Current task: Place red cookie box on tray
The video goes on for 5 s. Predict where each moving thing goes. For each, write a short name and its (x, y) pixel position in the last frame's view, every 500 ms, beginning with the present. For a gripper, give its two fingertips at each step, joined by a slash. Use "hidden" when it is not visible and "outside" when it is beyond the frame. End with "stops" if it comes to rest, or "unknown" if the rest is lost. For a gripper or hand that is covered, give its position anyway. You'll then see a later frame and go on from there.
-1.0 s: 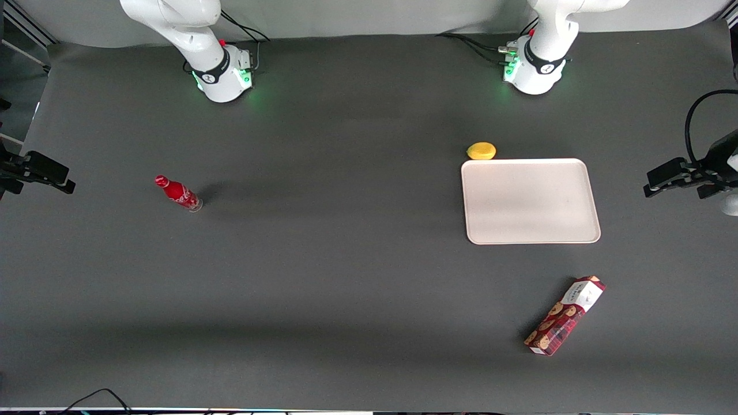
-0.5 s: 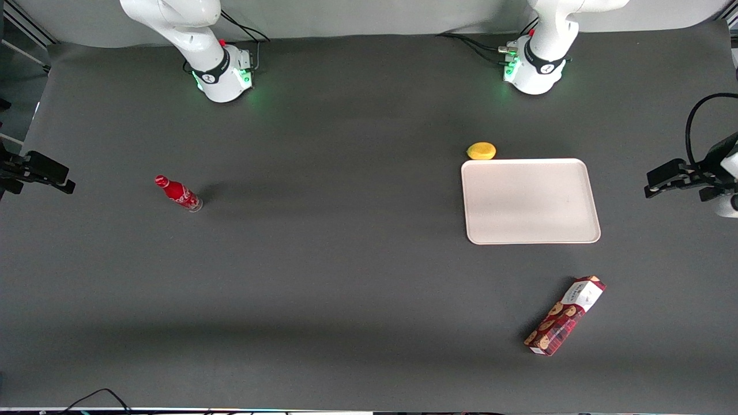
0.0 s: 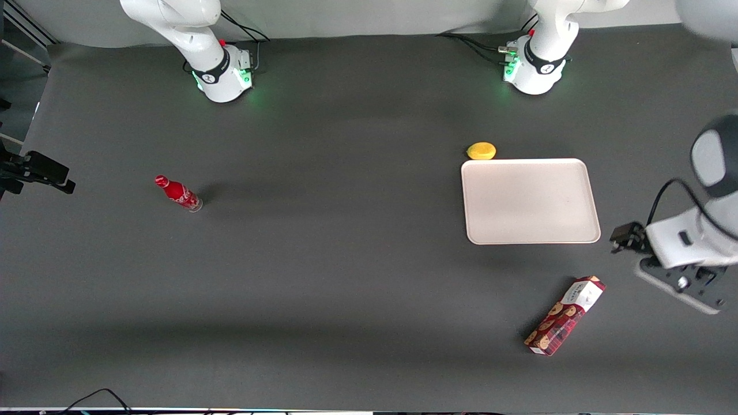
red cookie box: (565, 315) (565, 315) (565, 315) (565, 315) (568, 313) (585, 307) (610, 289) (653, 205) (631, 179) (605, 179) (593, 184)
gripper: (614, 252)/(658, 276) (578, 300)/(613, 326) (559, 301)/(589, 325) (553, 307)/(581, 330) (560, 313)/(566, 319) (567, 318)/(570, 320) (609, 284)/(612, 285) (647, 206)/(650, 207) (623, 182)/(626, 182) (600, 182)/(603, 182) (589, 186)/(592, 186)

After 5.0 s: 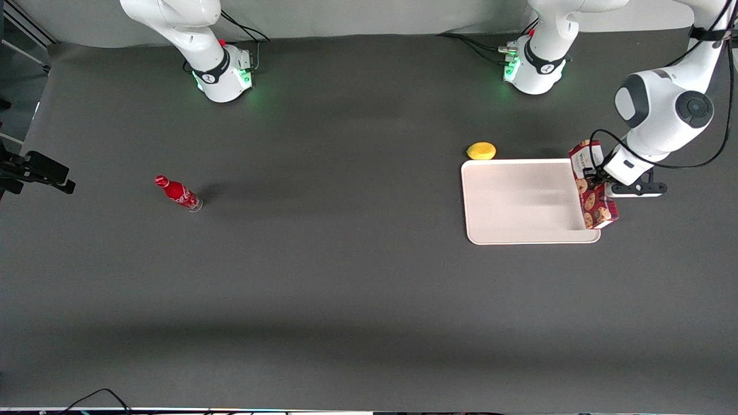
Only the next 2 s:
gripper: (589, 187)/(591, 187) (585, 193)/(588, 193) (580, 195)/(598, 194) (600, 200)/(635, 199) (636, 189)/(679, 190)

